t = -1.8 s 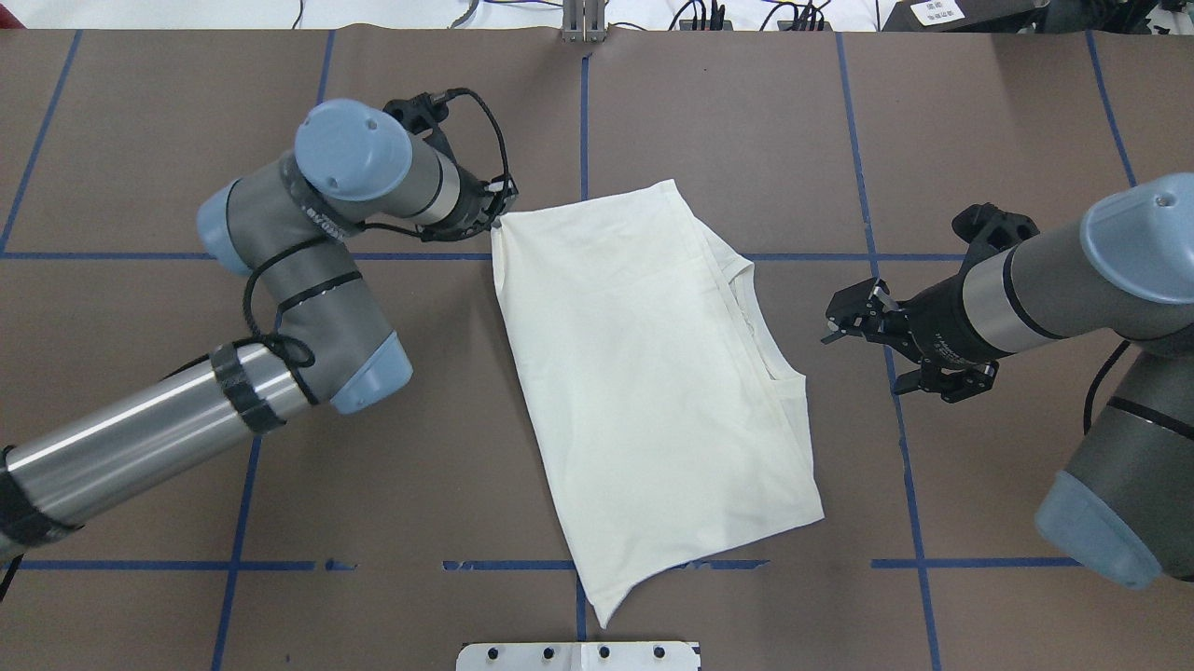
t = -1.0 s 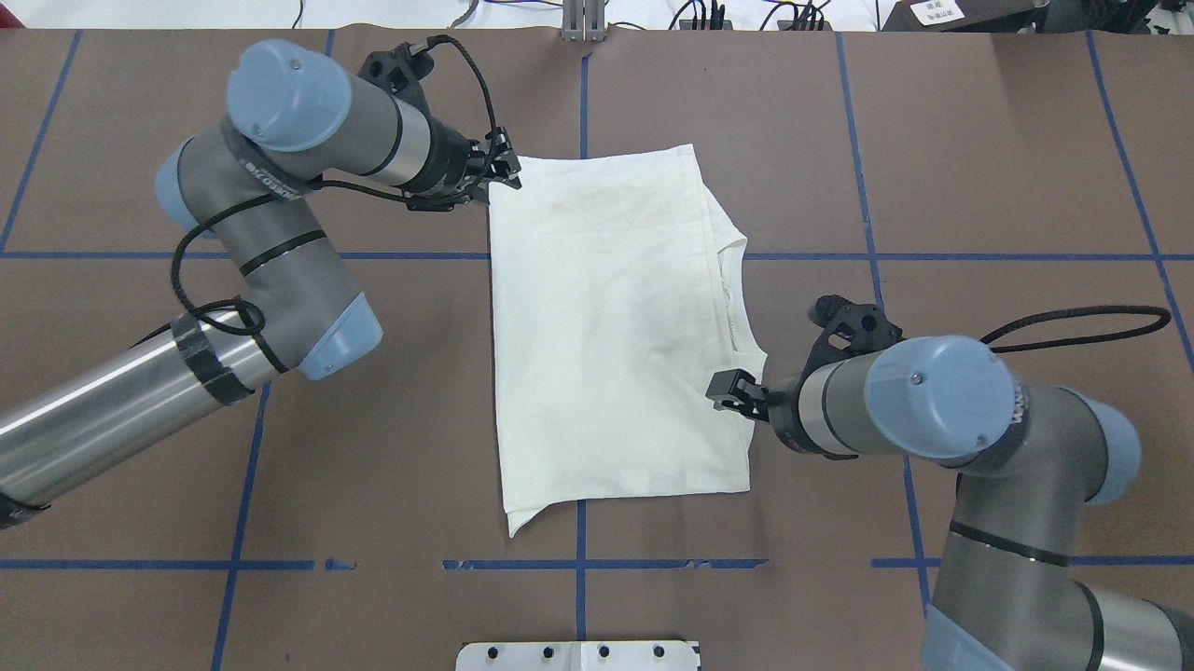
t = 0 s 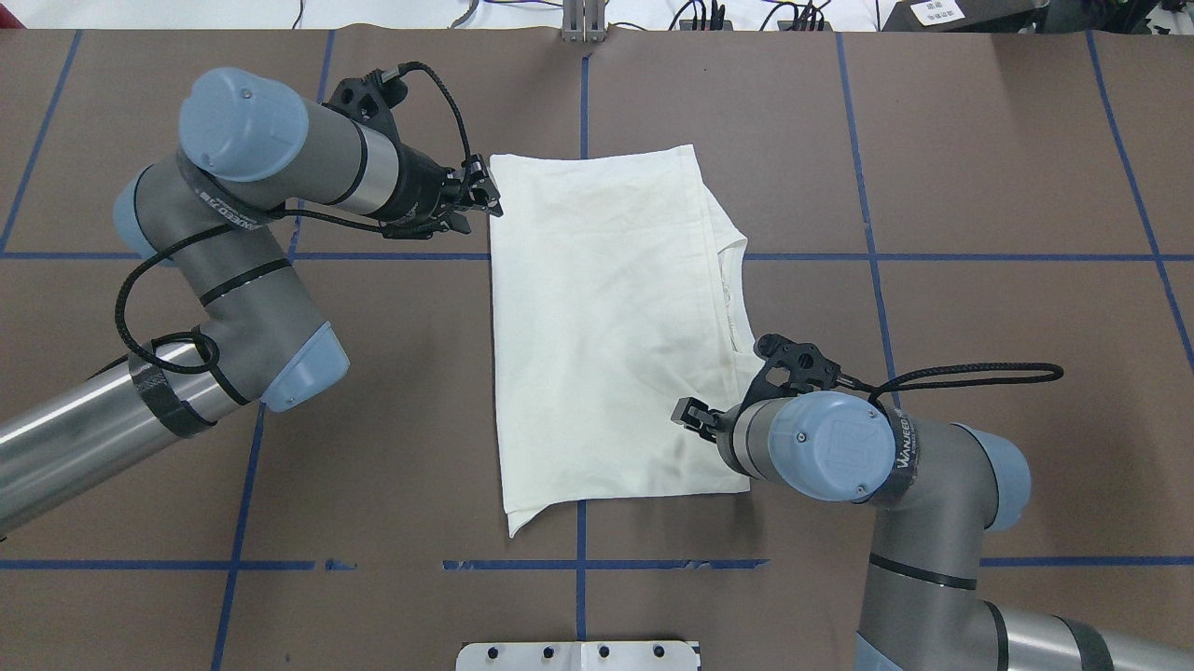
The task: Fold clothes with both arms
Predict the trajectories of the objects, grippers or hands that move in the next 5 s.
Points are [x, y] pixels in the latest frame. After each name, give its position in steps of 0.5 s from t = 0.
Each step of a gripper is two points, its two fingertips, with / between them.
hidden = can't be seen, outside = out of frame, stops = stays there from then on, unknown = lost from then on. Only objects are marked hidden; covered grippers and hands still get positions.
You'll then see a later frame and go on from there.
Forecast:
robot's left gripper: [469, 225]/[499, 209] [468, 226]/[498, 209] [468, 226]/[499, 209] [469, 225]/[500, 208] [477, 231]/[508, 213] [490, 278]/[521, 257] stops
robot's right gripper: [698, 421]/[753, 453] [713, 430]/[761, 462] [734, 445]/[757, 461] [743, 454]/[743, 454] [745, 457]/[745, 457] [741, 469]/[741, 469] [722, 437]/[752, 459] [710, 443]/[752, 473] [715, 453]/[754, 479] [721, 459]/[754, 481] [733, 470]/[736, 471]

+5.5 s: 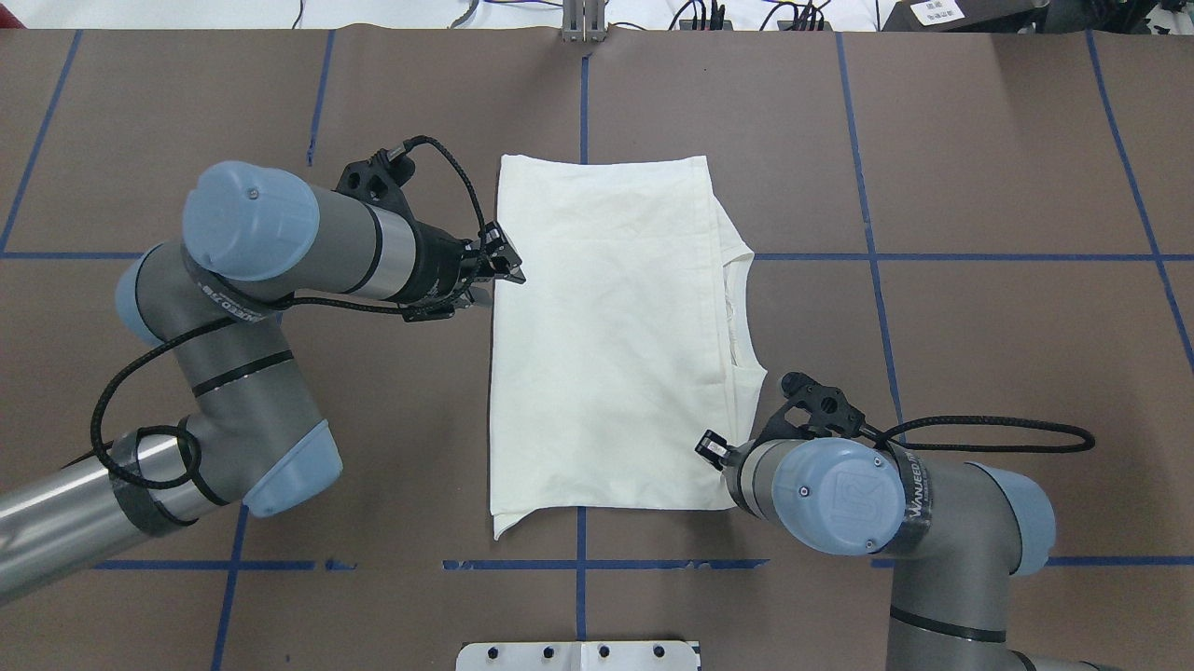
white shirt: [621, 339] [621, 341] [621, 341] [621, 341] [621, 342] [621, 345] [619, 325] [618, 304] [621, 281] [612, 267] [608, 259]
robot's left gripper: [490, 299]/[520, 277] [492, 413]/[526, 389] [496, 486]/[534, 461] [482, 513]/[521, 488] [493, 520]/[519, 504] [510, 516]/[512, 514] [519, 501]/[522, 499] [505, 328]/[508, 326] [509, 246]/[511, 244] [496, 227]/[498, 225] [478, 184]/[485, 180]
robot's right gripper: [731, 469]/[734, 470] [730, 471]/[732, 472] [732, 472]/[734, 473] [731, 471]/[734, 472] [731, 469]/[734, 471] [731, 469]/[734, 471] [736, 450]/[739, 452] [714, 310]/[716, 312] [700, 225]/[702, 227] [687, 211]/[689, 213] [688, 205]/[690, 206]

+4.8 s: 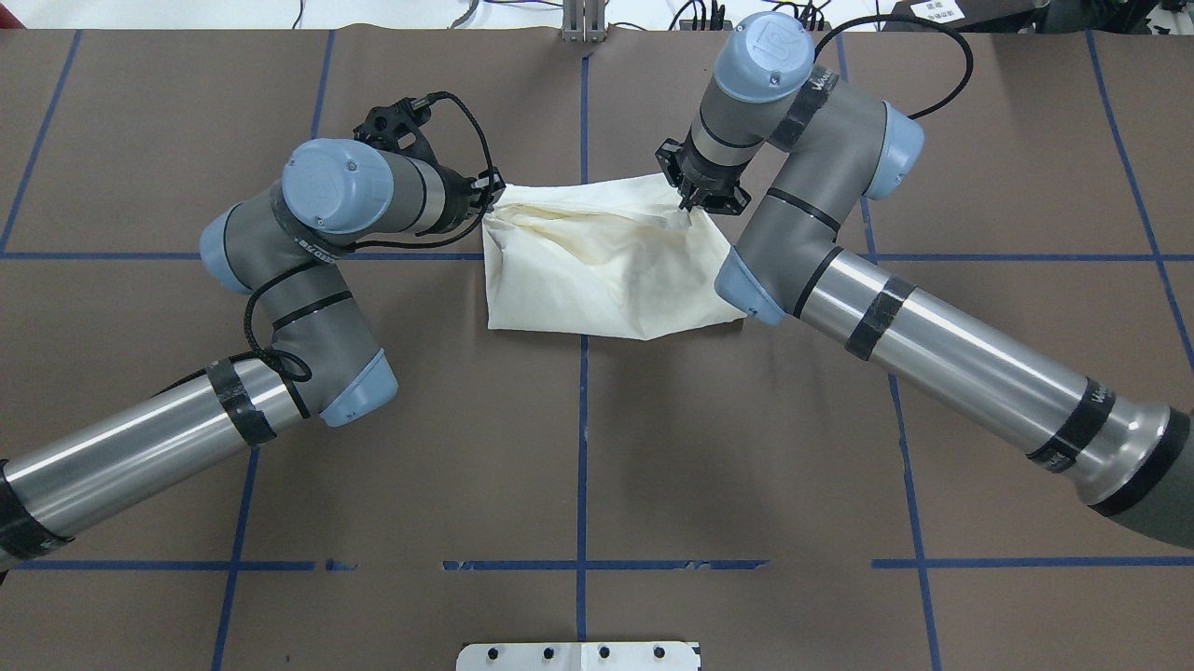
white shirt: [606, 259] [610, 256] [612, 252] [613, 252] [614, 254] [618, 259] [623, 259] [631, 255] stops
robot's left gripper: [485, 206]/[487, 204] [461, 186]/[485, 172] [479, 241]/[479, 241] [510, 282]/[510, 281] [524, 306]/[524, 306] [523, 336]/[523, 336] [526, 354]/[526, 354] [518, 364]/[518, 364] [526, 299]/[526, 299] [542, 277]/[542, 276] [534, 279]/[534, 279]
robot's right gripper: [687, 206]/[689, 208] [691, 201]/[693, 202] [694, 197]/[696, 199] [694, 197]/[696, 198] [694, 196]/[696, 198] [697, 197]/[699, 198] [704, 199]/[706, 201] [712, 187]/[715, 189] [733, 141]/[769, 164] [740, 128]/[797, 163] [744, 130]/[800, 165]

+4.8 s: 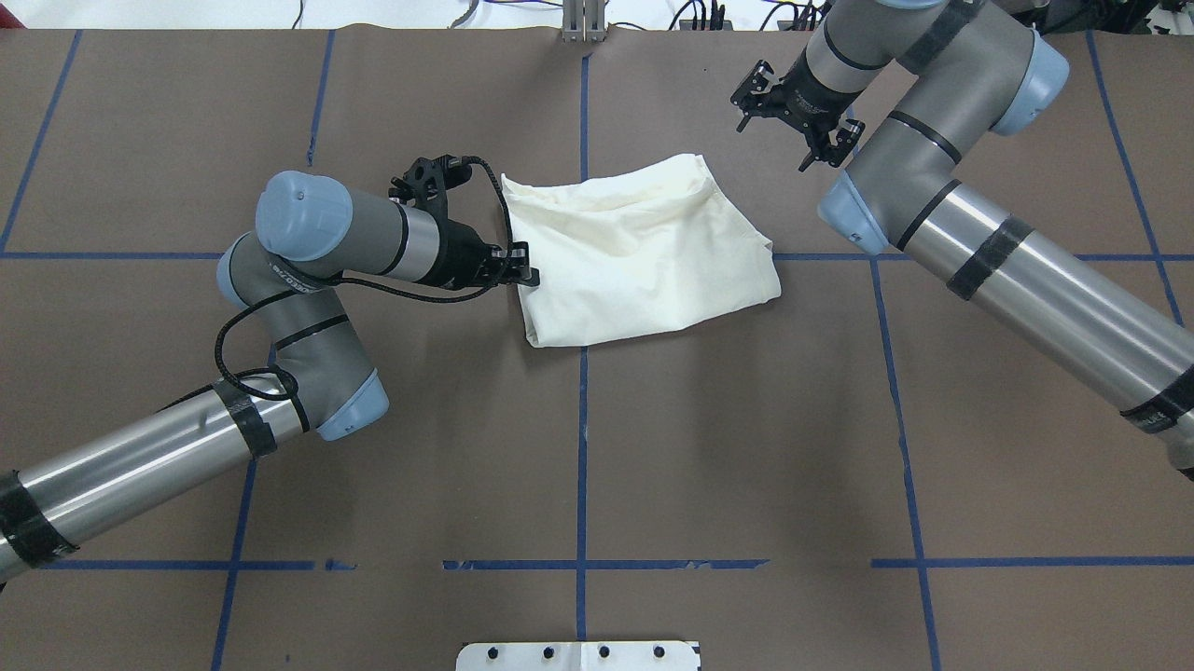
robot's left gripper: [538, 277]/[538, 277] [529, 284]/[529, 284] [514, 294]/[515, 294] [441, 259]/[442, 259] [234, 204]/[234, 204] outside outside outside outside outside outside
robot's right gripper: [744, 130]/[800, 165] [745, 131]/[801, 166] [753, 136]/[810, 171] [815, 130]/[873, 166] [955, 172]/[1022, 198] [1111, 195]/[1185, 206] outside outside outside outside outside

